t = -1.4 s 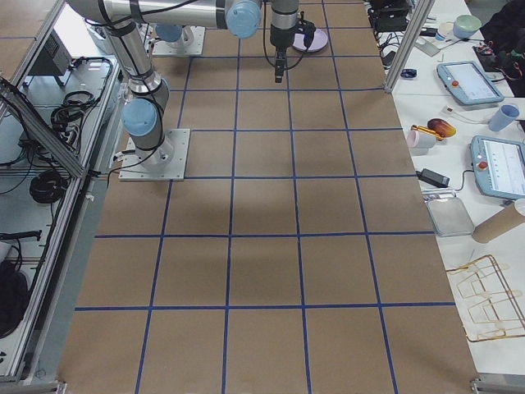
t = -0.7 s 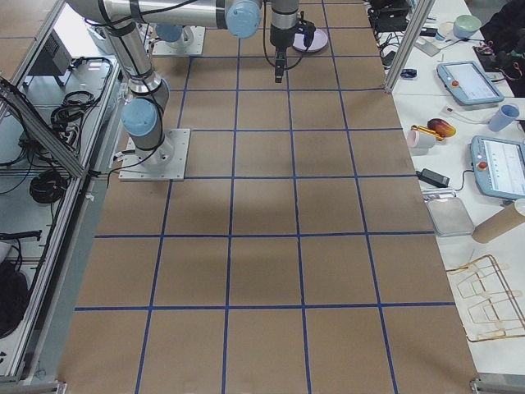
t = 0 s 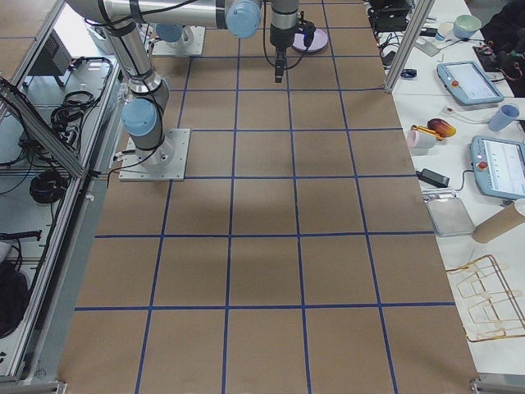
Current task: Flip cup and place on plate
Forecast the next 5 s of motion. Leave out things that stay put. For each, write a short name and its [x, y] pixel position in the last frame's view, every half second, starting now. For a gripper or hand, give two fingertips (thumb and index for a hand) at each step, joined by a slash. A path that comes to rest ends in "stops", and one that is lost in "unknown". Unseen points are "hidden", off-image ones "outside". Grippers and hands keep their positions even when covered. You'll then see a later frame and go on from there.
robot's left gripper: outside outside outside outside outside outside outside outside outside [244, 4]/[248, 2] [243, 8]/[246, 5]

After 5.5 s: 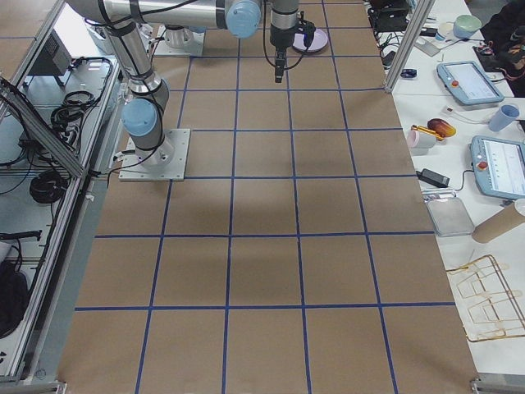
robot's left gripper: [242, 10]/[245, 8] [242, 11]/[244, 10] [242, 9]/[244, 8] [245, 3]/[246, 3] outside outside outside outside outside outside/[303, 0] [308, 11]/[308, 13]

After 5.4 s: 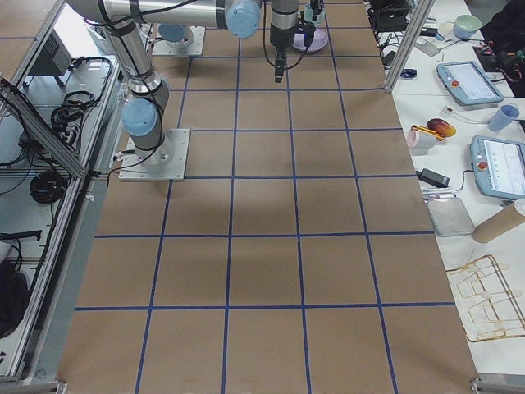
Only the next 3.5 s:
mint green cup: [313, 15] [311, 23] [310, 29] stops
human hand: outside outside outside outside outside outside [400, 11]/[401, 14] [387, 20]/[385, 27]
robot's left gripper: [307, 23]/[307, 24] [304, 30]/[305, 31] [303, 22]/[306, 30] [302, 10]/[306, 20] outside/[297, 7] outside outside outside

